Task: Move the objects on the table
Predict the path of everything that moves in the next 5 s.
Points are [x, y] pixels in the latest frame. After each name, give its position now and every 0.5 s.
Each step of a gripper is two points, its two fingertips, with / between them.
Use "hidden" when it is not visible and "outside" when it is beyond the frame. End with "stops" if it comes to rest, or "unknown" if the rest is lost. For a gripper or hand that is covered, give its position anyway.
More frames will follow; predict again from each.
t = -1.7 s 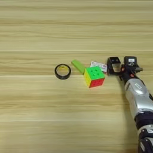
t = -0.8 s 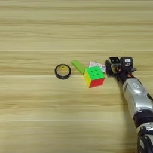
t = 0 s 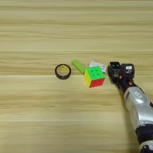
small silver camera with black face: [115, 67] [115, 73] [115, 78] [115, 82] stops
Rubik's cube: [94, 77] [94, 77] [94, 77] [94, 77] [94, 77] [94, 77] [94, 77] [93, 76] [94, 73] [120, 53] [120, 57]
robot gripper: [109, 66]/[121, 65] [108, 72]/[122, 70] [107, 77]/[122, 76] [106, 80]/[124, 78] [105, 71]/[129, 70] [90, 68]/[113, 65] [80, 74]/[101, 69] [81, 75]/[100, 71] [85, 71]/[102, 68] [111, 49]/[128, 49] [111, 54]/[128, 53]

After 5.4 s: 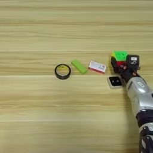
black tape roll: [63, 71] [63, 71] [63, 71] [63, 71] [63, 71] [63, 71] [63, 70] [64, 69] [96, 46] [128, 53] [124, 54]
robot gripper: [112, 57]/[128, 55] [99, 55]/[117, 52] [86, 52]/[105, 48] [71, 56]/[90, 50] [55, 70]/[71, 60] [52, 73]/[68, 63] [54, 72]/[68, 63] [56, 70]/[68, 62] [87, 45]/[102, 41] [120, 49]/[136, 49] [115, 51]/[131, 50]

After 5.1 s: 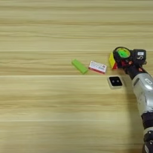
small silver camera with black face: [115, 82] [115, 82] [115, 82] [115, 82] [115, 82] [115, 82] [113, 82] [109, 81] [97, 76] [77, 72] [68, 70]
robot gripper: [114, 51]/[131, 50] [113, 51]/[133, 51] [111, 53]/[133, 53] [105, 65]/[128, 64] [99, 75]/[121, 74] [100, 79]/[121, 79] [100, 80]/[119, 80] [101, 78]/[115, 78] [90, 75]/[102, 73] [70, 72]/[82, 68] [62, 69]/[75, 63]

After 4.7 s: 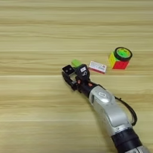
small silver camera with black face: [69, 71] [67, 69] [66, 67] [65, 66] stops
green rectangular block: [80, 67] [80, 66] [81, 66] [81, 65] [81, 65] [81, 65] [81, 65] [81, 65] [83, 65] [85, 64] [85, 64]
small white and red box: [98, 67] [98, 67] [98, 67] [98, 67] [98, 67] [97, 67] [96, 67] [98, 67] [104, 68] [111, 69] [113, 69]
robot gripper: [62, 72]/[74, 67] [61, 68]/[76, 61] [60, 64]/[77, 54] [67, 65]/[84, 57] [71, 67]/[89, 59] [71, 66]/[88, 59] [71, 66]/[87, 58] [72, 67]/[88, 59] [77, 67]/[94, 59] [82, 67]/[99, 59] [78, 66]/[95, 58]

